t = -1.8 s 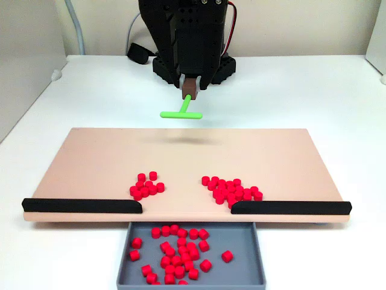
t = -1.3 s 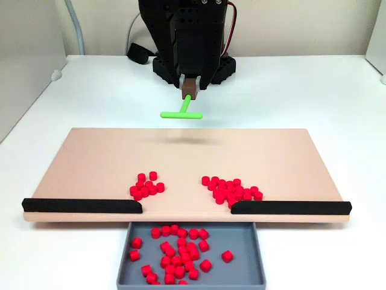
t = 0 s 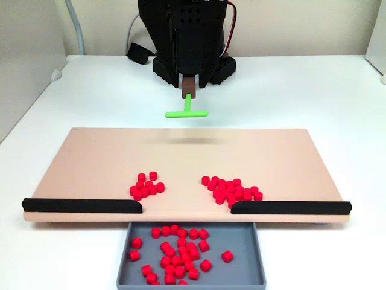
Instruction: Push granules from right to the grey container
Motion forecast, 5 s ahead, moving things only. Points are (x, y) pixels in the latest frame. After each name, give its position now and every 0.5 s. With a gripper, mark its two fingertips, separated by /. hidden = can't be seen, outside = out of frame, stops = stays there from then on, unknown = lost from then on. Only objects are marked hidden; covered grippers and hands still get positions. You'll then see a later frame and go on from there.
green T-shaped pusher with brown handle: (188, 99) (165, 83) (117, 99) (99, 123) (87, 142) (89, 160) (91, 170) (91, 171) (96, 176) (98, 179) (103, 181)
gripper: (180, 83)/(187, 84) (151, 70)/(158, 70) (92, 90)/(97, 88) (68, 116)/(73, 112) (49, 137)/(54, 133) (62, 158)/(68, 154) (59, 168)/(64, 163) (56, 168)/(61, 164) (64, 175)/(69, 170) (66, 180)/(71, 175) (72, 182)/(77, 177)

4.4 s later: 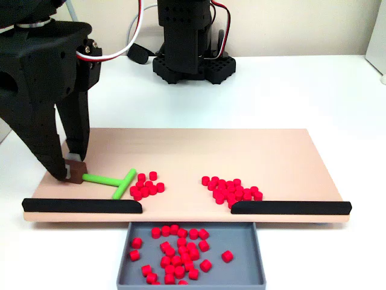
green T-shaped pusher with brown handle: (98, 178) (102, 180) (108, 182) (114, 181) (121, 183) (128, 187) (133, 190) (146, 196) (162, 194) (178, 158) (193, 93)
red granule: (153, 176) (153, 176) (155, 176) (158, 175) (163, 175) (168, 175) stops
red granule: (142, 178) (143, 178) (148, 179) (155, 179) (162, 180) (170, 180) stops
red granule: (140, 185) (141, 186) (145, 186) (151, 187) (157, 188) (164, 190) (172, 193) (186, 201) (205, 219) (219, 235) (223, 235)
red granule: (148, 185) (149, 185) (152, 184) (158, 184) (163, 185) (168, 186) (176, 189) (183, 191) stops
red granule: (160, 187) (161, 187) (162, 187) (165, 187) (169, 188) (176, 188) (184, 190) (192, 190) stops
red granule: (153, 190) (153, 190) (155, 190) (158, 190) (164, 191) (171, 193) (180, 196) (190, 197) stops
red granule: (145, 192) (145, 192) (149, 194) (154, 196) (160, 197) (167, 199) (175, 202) (189, 208) (215, 245) (223, 243) (217, 245)
red granule: (134, 191) (135, 191) (141, 192) (148, 192) (154, 193) (161, 195) (167, 199) (180, 207) (196, 241) stops
red granule: (138, 196) (138, 196) (140, 198) (146, 198) (152, 199) (158, 201) (163, 205) (172, 238) (175, 245) stops
gripper: (66, 179)/(71, 173) (70, 181)/(74, 176) (79, 184)/(83, 179) (85, 183)/(90, 177) (92, 184)/(96, 178) (98, 185)/(103, 180) (103, 186)/(109, 181) (117, 187)/(123, 183) (133, 186)/(141, 183) (162, 126)/(172, 126) (190, 68)/(197, 69)

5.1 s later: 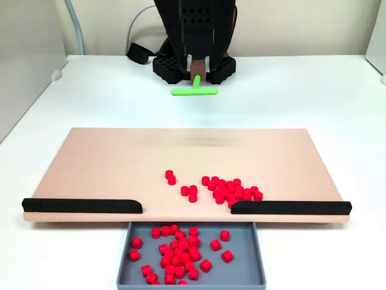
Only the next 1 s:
green T-shaped pusher with brown handle: (196, 80) (192, 80) (191, 90)
gripper: (190, 66)/(197, 66) (183, 66)/(190, 66) (183, 74)/(190, 74)

